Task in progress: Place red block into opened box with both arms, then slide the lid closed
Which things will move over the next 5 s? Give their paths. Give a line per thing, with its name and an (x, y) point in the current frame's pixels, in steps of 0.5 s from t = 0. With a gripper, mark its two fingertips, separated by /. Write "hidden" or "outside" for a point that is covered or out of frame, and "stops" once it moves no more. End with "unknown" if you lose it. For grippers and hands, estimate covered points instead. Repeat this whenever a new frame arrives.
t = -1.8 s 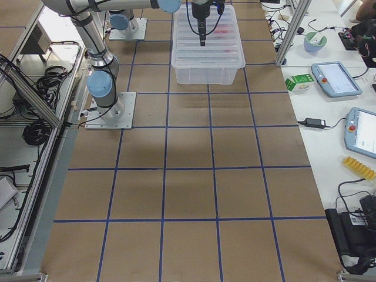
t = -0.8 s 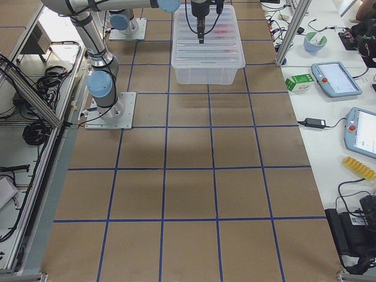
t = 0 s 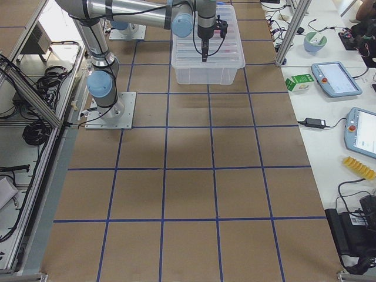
clear plastic box lid: (207, 35) (207, 37) (207, 41) (207, 48) (208, 55) (208, 59) (208, 61) stops
black robot gripper: (204, 62)/(204, 60) (206, 74)/(207, 72) (207, 85)/(208, 83) (208, 95)/(208, 92) (208, 105)/(208, 102) (208, 110)/(208, 107) (207, 112)/(208, 109) (207, 112)/(208, 109) (208, 88)/(209, 85) (209, 63)/(209, 61) (209, 45)/(209, 43)

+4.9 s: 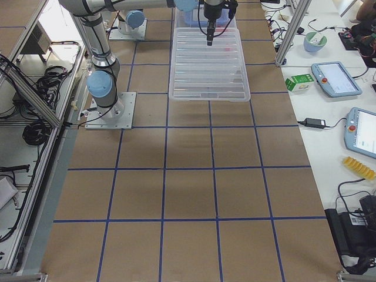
black robot gripper: (210, 46)/(210, 44) (207, 42)/(207, 40) (206, 40)/(206, 38) (206, 40)/(206, 39) (206, 41)/(206, 39) (209, 46)/(209, 44) (211, 53)/(211, 52) (214, 73)/(214, 71) (212, 98)/(213, 95) (210, 116)/(212, 113) (209, 120)/(210, 117)

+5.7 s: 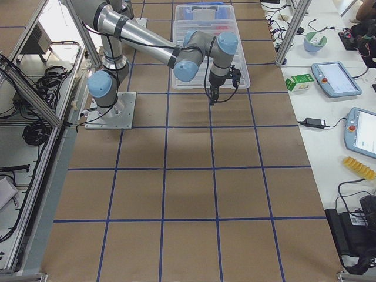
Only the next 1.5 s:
clear plastic box lid: (209, 52) (208, 43) (207, 37) (207, 36)
black robot gripper: (211, 105)/(212, 103) (213, 93)/(213, 90) (215, 81)/(215, 79) (218, 70)/(219, 68)

